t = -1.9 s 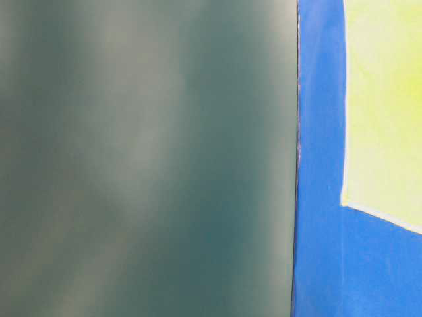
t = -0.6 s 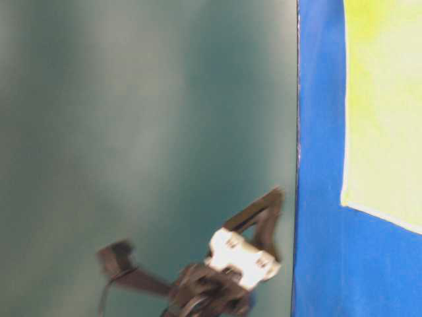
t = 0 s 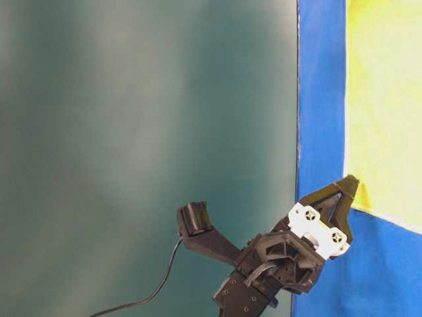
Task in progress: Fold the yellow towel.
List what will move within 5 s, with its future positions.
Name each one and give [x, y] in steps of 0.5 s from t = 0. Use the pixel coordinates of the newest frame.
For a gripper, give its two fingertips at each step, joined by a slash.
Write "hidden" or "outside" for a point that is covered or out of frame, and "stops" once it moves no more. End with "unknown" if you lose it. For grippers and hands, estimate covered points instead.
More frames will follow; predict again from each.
yellow towel: [385, 110] [385, 109] [373, 108] [363, 108] [391, 115] [409, 118] [411, 118] [411, 118] [411, 117] [410, 112] [409, 109]
robot's left gripper: [329, 191]/[352, 173] [349, 188]/[354, 185] [299, 185]/[303, 183] [295, 189]/[299, 188] [372, 210]/[379, 212] outside outside outside [345, 193]/[388, 204] [386, 189]/outside [415, 184]/outside

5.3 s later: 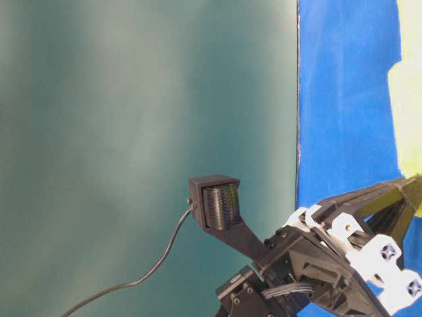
yellow towel: [408, 108] [371, 123] [346, 126] [330, 120] [326, 102] [316, 64] [323, 19] [355, 42] [373, 100] [378, 110] [380, 121]
robot's left gripper: outside [344, 202]/[351, 203] [287, 219]/[291, 221] [275, 198]/[280, 201] [246, 109]/[251, 110] [254, 44]/[260, 42] outside outside outside [405, 95]/outside [320, 160]/[362, 177]
robot's right gripper: outside outside outside outside [223, 82]/[222, 73] [220, 91]/[219, 83] [225, 33]/[223, 25] [258, 82]/[255, 75] [267, 138]/[263, 131] [279, 142]/[263, 120] [265, 130]/[251, 110]

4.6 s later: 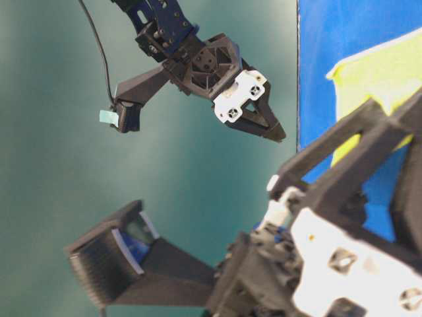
yellow towel: [380, 120] [380, 121] [380, 121] [380, 121] [380, 121] [380, 121] [379, 122] [373, 125] [357, 122] [355, 118] [373, 110]
robot's left gripper: [380, 97]/outside [290, 179]/[318, 201] [220, 247]/[223, 259] [220, 248]/[223, 259] [235, 206]/[245, 195] [310, 191]/[331, 169] [332, 181]/[347, 165] [333, 174]/[338, 170] [296, 173]/[300, 170] [286, 176]/[291, 175] [355, 189]/[364, 191]
robot's right gripper: [280, 143]/[264, 122] [253, 121]/[241, 102] [195, 49]/[198, 48] [197, 31]/[201, 36] [251, 69]/[242, 56] [340, 88]/[316, 73] [351, 94]/[335, 84] [341, 89]/[332, 84] [298, 93]/[291, 87] [281, 73]/[273, 68] [330, 44]/[321, 43]

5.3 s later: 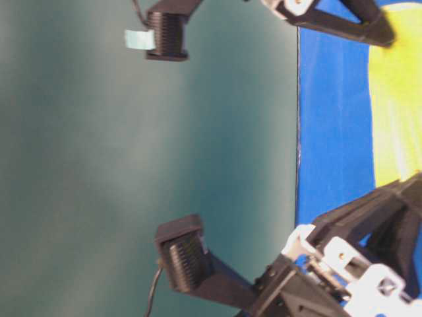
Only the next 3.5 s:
yellow towel: [398, 102] [398, 109] stops
robot's left gripper: outside outside [373, 188]/[418, 203] [272, 256]/[294, 291] outside outside outside outside
robot's right gripper: [396, 32]/[381, 33] [410, 36]/[394, 38] outside/[372, 38] outside/[249, 2] outside outside stops

